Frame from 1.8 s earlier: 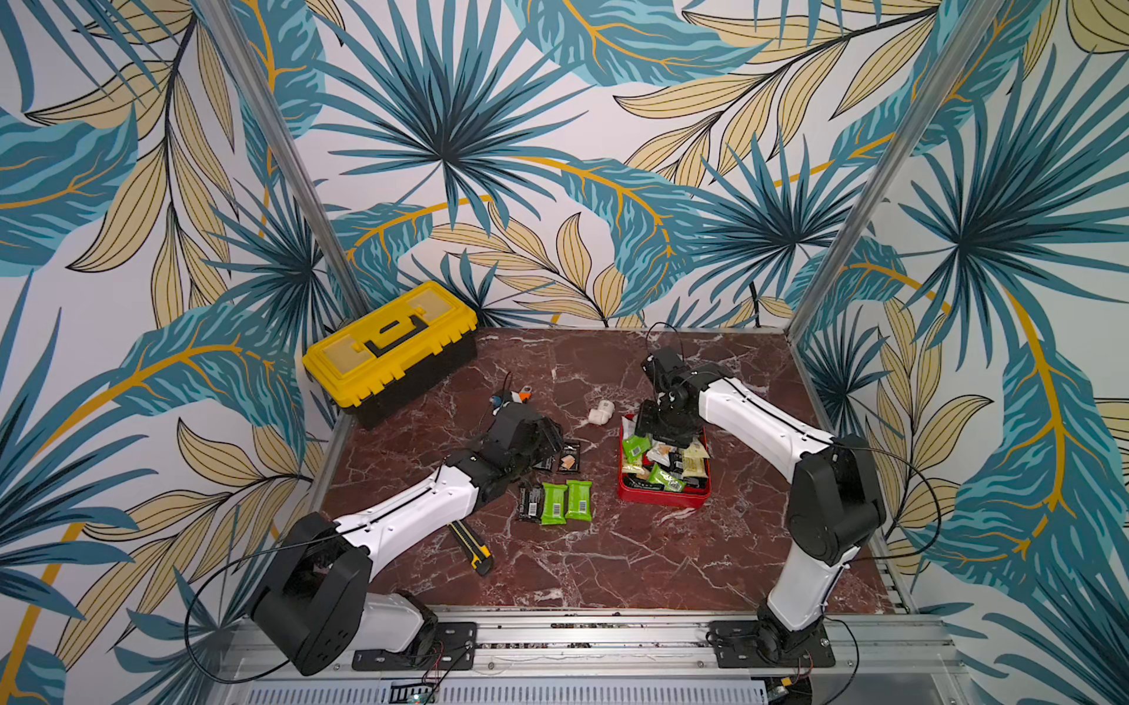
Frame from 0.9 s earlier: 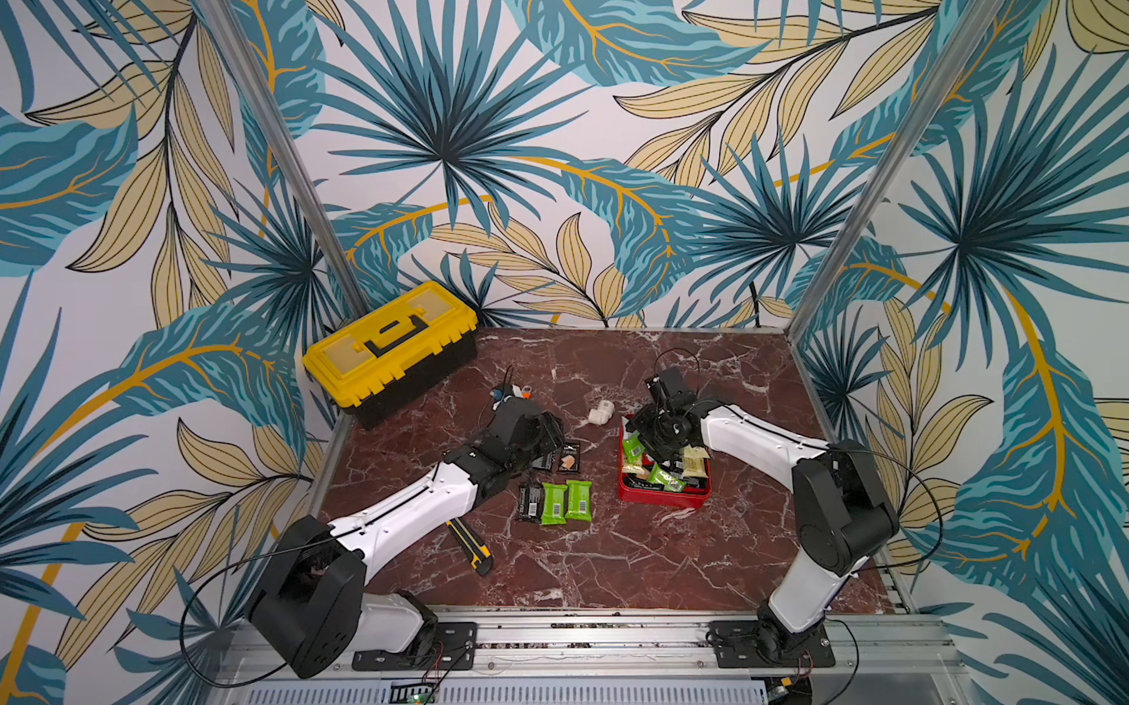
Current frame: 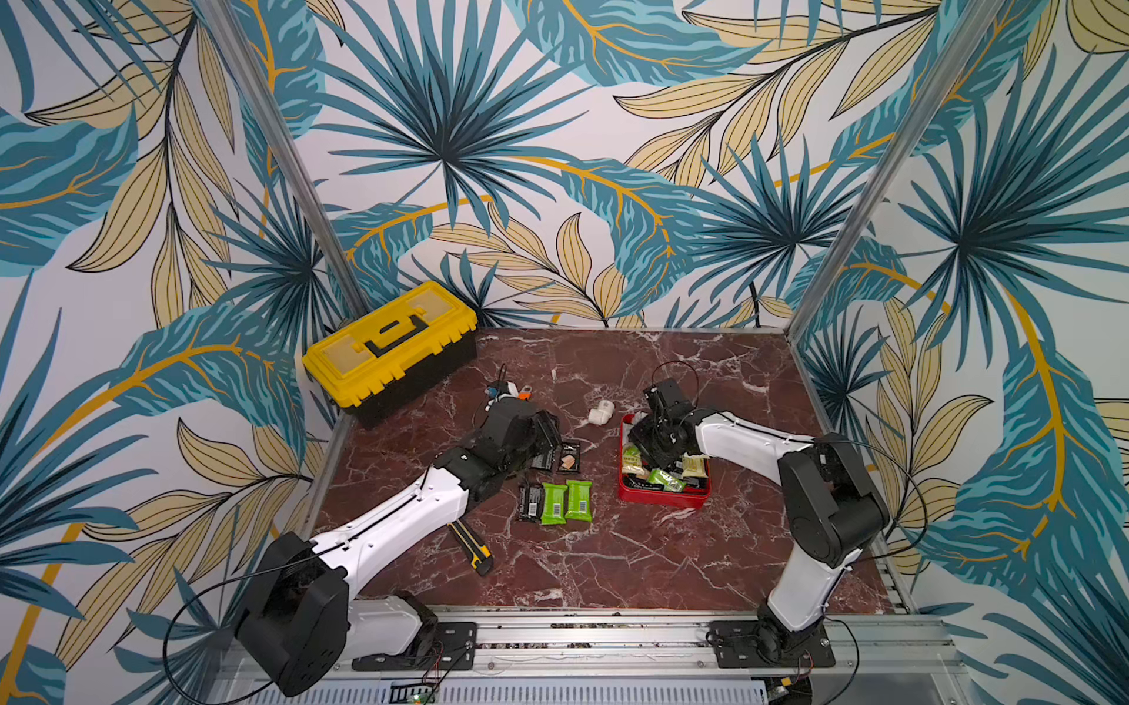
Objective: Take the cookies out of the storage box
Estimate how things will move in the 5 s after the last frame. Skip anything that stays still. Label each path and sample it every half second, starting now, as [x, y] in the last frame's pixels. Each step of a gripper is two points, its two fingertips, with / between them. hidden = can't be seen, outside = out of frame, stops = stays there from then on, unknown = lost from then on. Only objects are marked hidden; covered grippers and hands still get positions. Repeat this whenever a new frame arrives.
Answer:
green cookie packet: [635, 451] [636, 450] [642, 445] [618, 442] [556, 447] [520, 457] [510, 460] [512, 458] hidden hidden hidden
robot's left gripper: [532, 433]/[557, 420] [532, 432]/[557, 420] [531, 430]/[555, 418] [495, 444]/[519, 427] [459, 465]/[483, 445] [441, 475]/[467, 454] [439, 474]/[466, 454] [465, 464]/[493, 449] [546, 446]/[577, 443] [640, 454]/[663, 466] [650, 460]/[665, 476]
robot's right gripper: [630, 440]/[642, 455] [635, 442]/[642, 450] [640, 440]/[644, 445] [629, 432]/[634, 437] [542, 440]/[548, 443] [506, 453]/[512, 455] [509, 456]/[523, 462] [551, 434]/[567, 439] [656, 431]/[672, 438] [705, 443]/[723, 452] [727, 451]/[746, 461]

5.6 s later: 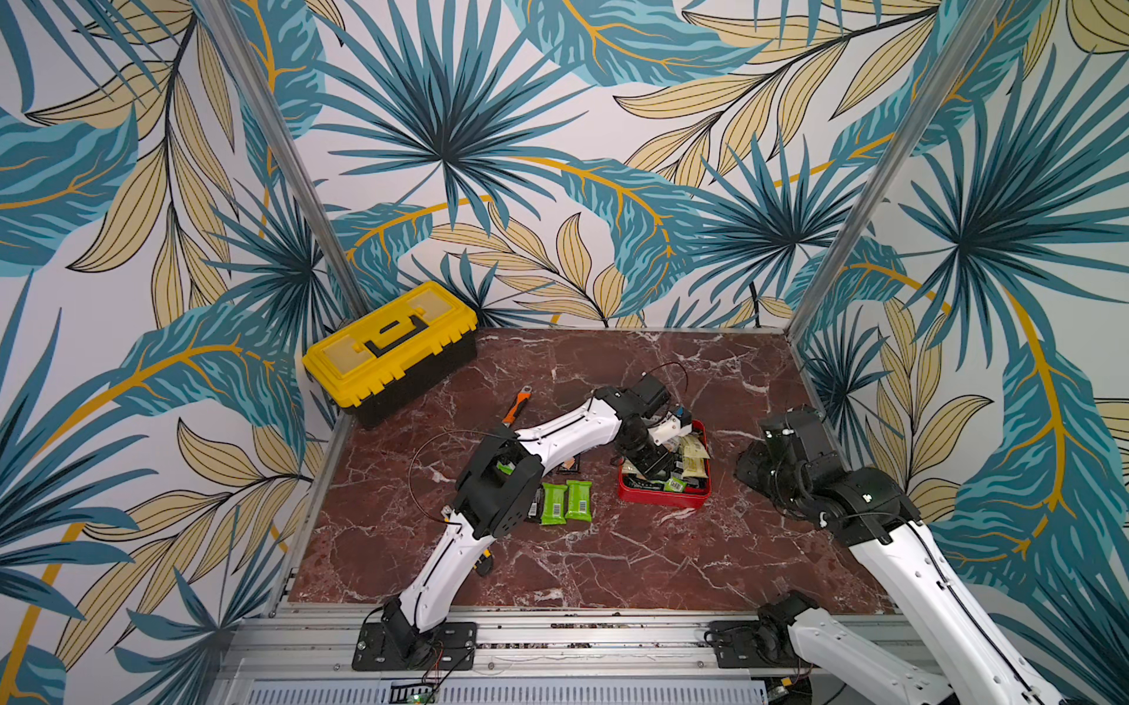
green cookie packet: [669, 481] [671, 481] [675, 482] [677, 482] [673, 473] [652, 442] [606, 437] [595, 444] [594, 459] stops
robot's left gripper: [656, 467]/[669, 479] [652, 469]/[668, 485] [661, 475]/[669, 481] [665, 474]/[667, 476] [663, 466]/[664, 466] [637, 434]/[637, 434] [582, 440]/[582, 440] [592, 454]/[592, 454] [584, 472]/[586, 467] [566, 480]/[576, 459] [553, 422]/[573, 407]
robot's right gripper: [738, 458]/[757, 469] [741, 460]/[760, 471] [741, 460]/[760, 471] [741, 460]/[760, 471] [741, 460]/[760, 471] [734, 455]/[753, 466] [720, 445]/[739, 454] [713, 444]/[733, 452] [713, 443]/[732, 452] [703, 446]/[722, 455] [677, 443]/[700, 448]

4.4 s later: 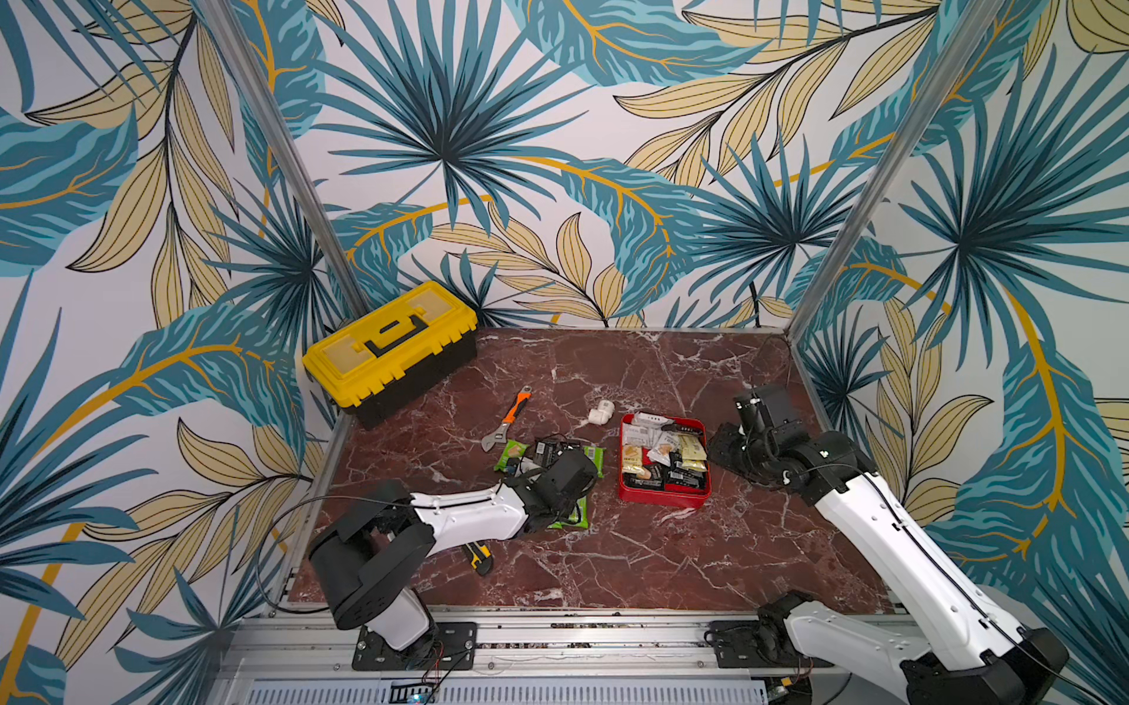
robot's left gripper: [568, 488]/[576, 468] [558, 436]/[576, 419] [552, 408]/[574, 399] [536, 401]/[556, 393] [540, 401]/[558, 392] [540, 407]/[558, 397] stops
robot's right gripper: [707, 445]/[726, 454] [682, 448]/[704, 455] [666, 434]/[691, 435] [668, 437]/[693, 437] [674, 439]/[699, 438] [659, 448]/[681, 448] stops

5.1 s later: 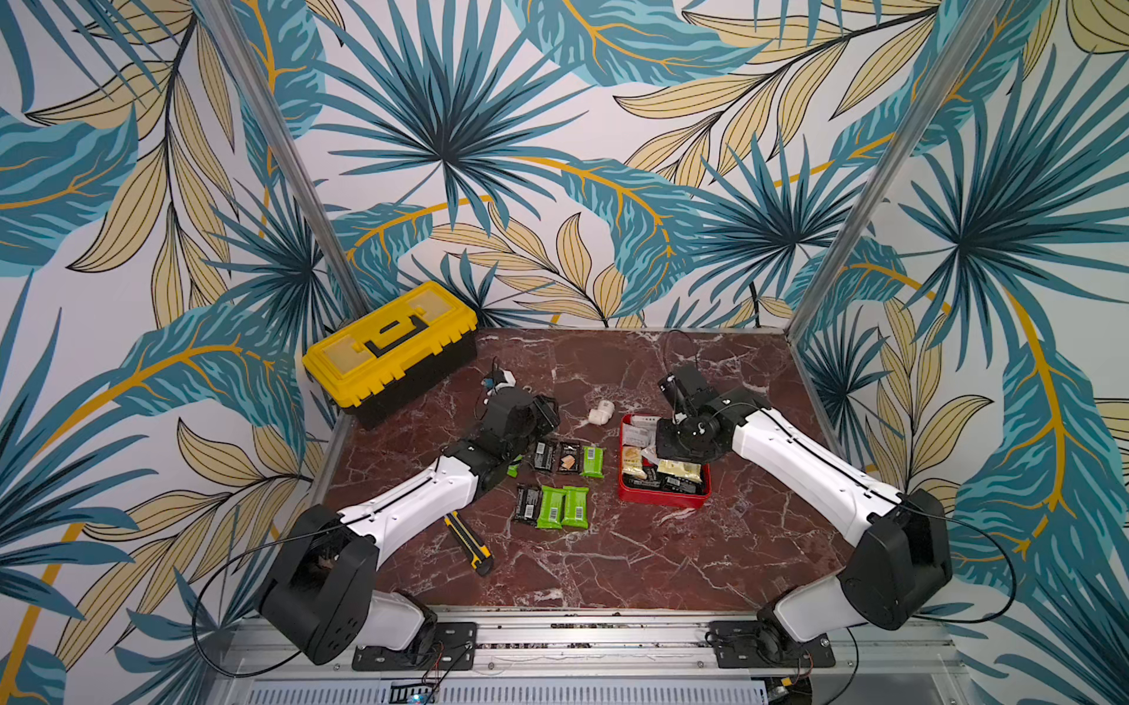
cream cookie packet: [679, 467] [626, 498] [605, 509] stops
robot's left gripper: [538, 414]/[555, 402] [516, 432]/[532, 417] [508, 434]/[525, 419] [507, 436]/[524, 421] [567, 425]/[589, 422] [639, 432]/[662, 442] [652, 441]/[677, 457] stops
robot's right gripper: [658, 450]/[677, 452] [603, 491]/[622, 488] [591, 503]/[609, 502] [588, 501]/[613, 500] [628, 461]/[654, 464] [708, 462]/[735, 473] [725, 467]/[753, 479] stops

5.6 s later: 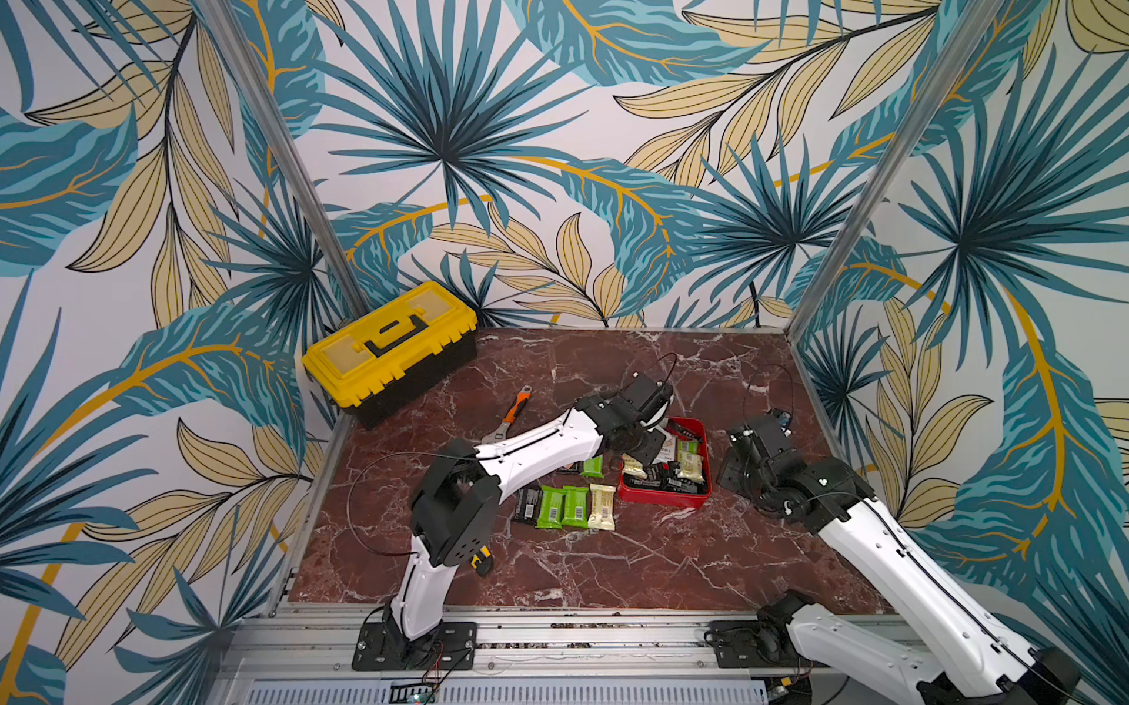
robot's left gripper: [642, 441]/[658, 450] [546, 455]/[564, 459] [485, 499]/[503, 499] [489, 502]/[513, 503] [485, 461]/[514, 459] [482, 440]/[505, 425] stops
robot's right gripper: [724, 466]/[752, 478] [716, 464]/[744, 476] [712, 463]/[740, 474] [710, 462]/[738, 473] [695, 455]/[723, 462] [665, 421]/[684, 439] [681, 426]/[686, 449] [683, 423]/[684, 445] [682, 424]/[683, 443] [678, 425]/[678, 436] [678, 422]/[679, 431]

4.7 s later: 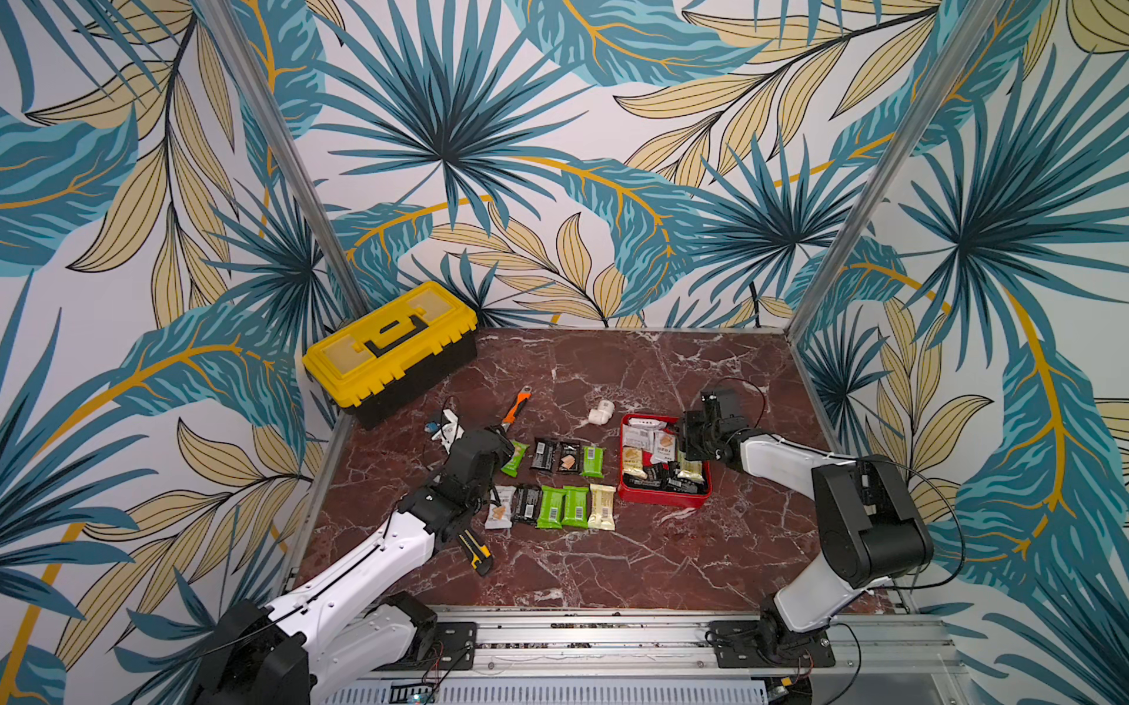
black cookie packet: [681, 432] [681, 430] [695, 432] [653, 468] [635, 513] [635, 523] stops
robot's left gripper: [482, 445]/[500, 428] [480, 449]/[498, 432] [476, 449]/[494, 433] [492, 452]/[512, 437] [503, 444]/[523, 431] [502, 444]/[523, 431] [509, 442]/[531, 431] stops
robot's right gripper: [677, 425]/[677, 435] [680, 422]/[680, 430] [685, 419]/[686, 427] [662, 461]/[666, 466] [634, 523]/[639, 526] [630, 530]/[640, 535] [653, 513]/[672, 518] [647, 464]/[667, 470] [665, 458]/[688, 464] [678, 463]/[706, 468] [677, 461]/[702, 466]

